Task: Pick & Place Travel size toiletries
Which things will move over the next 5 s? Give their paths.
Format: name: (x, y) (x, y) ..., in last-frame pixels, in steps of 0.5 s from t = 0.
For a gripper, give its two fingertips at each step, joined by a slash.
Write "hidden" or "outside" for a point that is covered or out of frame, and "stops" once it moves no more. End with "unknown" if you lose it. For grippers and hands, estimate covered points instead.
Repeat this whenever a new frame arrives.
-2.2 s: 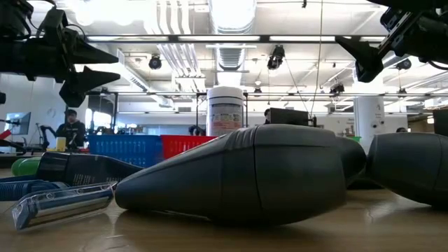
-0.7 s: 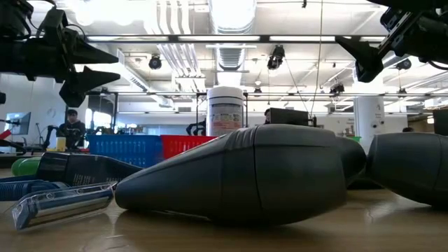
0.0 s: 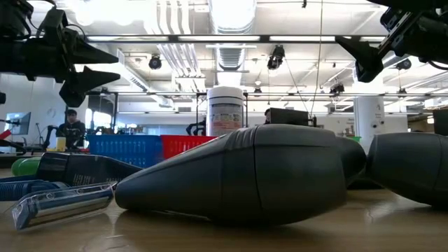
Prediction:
robot's right gripper: outside/(334, 39) outside/(334, 39) outside/(334, 38) outside/(334, 38) outside/(333, 44) outside/(332, 34) (311, 33)/(332, 71) (355, 77)/(421, 102) (420, 148)/outside outside outside

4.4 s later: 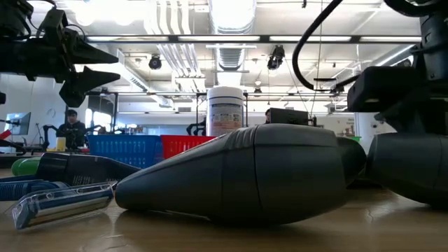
gray tapered bottle: (343, 172) (343, 172) (343, 172) (343, 172) (343, 172) (343, 172) (342, 172) (340, 171) (336, 170) (337, 150) (333, 117)
gray tapered bottle: (298, 168) (298, 168) (298, 168) (298, 168) (298, 168) (298, 168) (297, 168) (292, 168) (288, 168) stops
robot's right gripper: (443, 192)/outside outside (398, 143)/(425, 149) (267, 100)/(278, 106) (249, 133)/(263, 139) (234, 118)/(258, 129) (308, 96)/(311, 115) (350, 155)/(331, 156) (327, 170)/(303, 167) (333, 181)/(316, 177) (328, 89)/(341, 97)

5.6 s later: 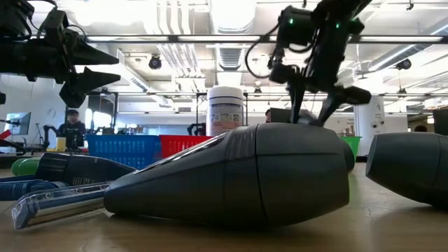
gray tapered bottle: (433, 170) (433, 170) (433, 170) (433, 170) (441, 169) (441, 169) (442, 169) (424, 138) (379, 61) (433, 115) (421, 161)
robot's right gripper: (293, 125)/(313, 131) (286, 141)/(314, 148) (316, 82)/(330, 100) outside/(432, 129) outside/(412, 172) outside/(420, 197) outside/(428, 206) outside/(443, 175) (337, 73)/(362, 80) (443, 136)/(425, 142) outside/(406, 186)

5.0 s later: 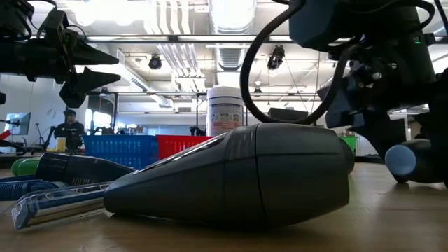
gray tapered bottle: (421, 161) (408, 162) (403, 163) (404, 163) (406, 163) (416, 163) (428, 162) (430, 162) (411, 131) (352, 91) (323, 115)
robot's right gripper: outside/(406, 186) (443, 119)/(387, 127) (363, 94)/(447, 98) (346, 136)/(414, 136) (350, 148)/(441, 143) (370, 160)/outside (401, 188)/outside (417, 199)/outside (391, 163)/(431, 161) (322, 93)/(348, 96) (309, 128)/(330, 130)

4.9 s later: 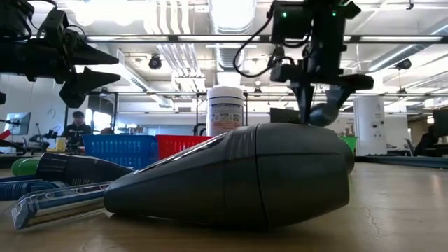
gray tapered bottle: (288, 168) (288, 168) (288, 168) (288, 168) (288, 168) (297, 167) (308, 167) (317, 144) (326, 116) (332, 99) hidden
gray tapered bottle: (238, 178) (238, 178) (237, 178) (236, 178) (235, 178) (232, 179) stops
robot's right gripper: (306, 123)/(326, 125) (312, 141)/(338, 143) (281, 102)/(308, 113) (299, 43)/(308, 93) (301, 128)/(272, 141) (318, 195)/(273, 184) (315, 203)/(292, 196) (360, 96)/(364, 107) (347, 93)/(376, 99) (302, 120)/(324, 126) (284, 138)/(311, 143)

